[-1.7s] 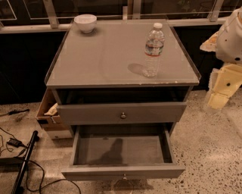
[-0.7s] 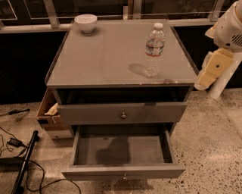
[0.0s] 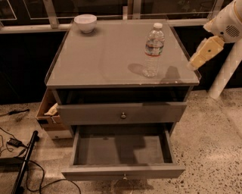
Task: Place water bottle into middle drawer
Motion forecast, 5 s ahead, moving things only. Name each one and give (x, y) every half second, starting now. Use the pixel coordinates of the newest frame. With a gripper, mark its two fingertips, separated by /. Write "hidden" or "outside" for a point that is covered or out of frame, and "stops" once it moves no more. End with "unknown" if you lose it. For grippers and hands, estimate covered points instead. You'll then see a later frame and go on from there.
robot gripper: (190, 68)/(191, 61) (182, 62)/(184, 55) (172, 59)/(175, 52) (162, 58)/(166, 51) (154, 58)/(158, 50) (148, 58)/(152, 50) (144, 57)/(148, 50) (142, 56)/(147, 48) (142, 51)/(147, 43) stops

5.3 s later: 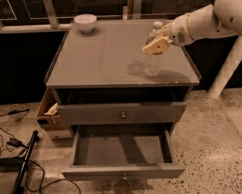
clear plastic water bottle: (155, 50) (161, 50) (167, 51) (160, 69) (150, 91) (146, 108) (146, 107) (145, 123) (143, 134) (142, 141) (143, 144)
robot gripper: (143, 51)/(148, 42) (148, 52)/(154, 40) (154, 53)/(159, 38) (148, 70)/(153, 55) (138, 92)/(144, 75) (135, 110)/(139, 94) (134, 109)/(138, 93) (135, 125)/(138, 110) (134, 137)/(137, 122) (133, 144)/(136, 130) (133, 147)/(137, 133)

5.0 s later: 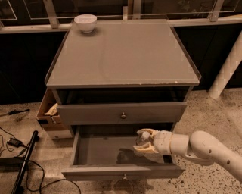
clear plastic water bottle: (143, 144) (140, 145) (137, 144) (134, 143) (131, 142) stops
robot gripper: (133, 147)/(137, 133) (132, 149)/(135, 135) (130, 149)/(133, 135) (127, 148)/(129, 135) (123, 148)/(126, 135) (123, 148)/(125, 135) (122, 148)/(124, 136) stops

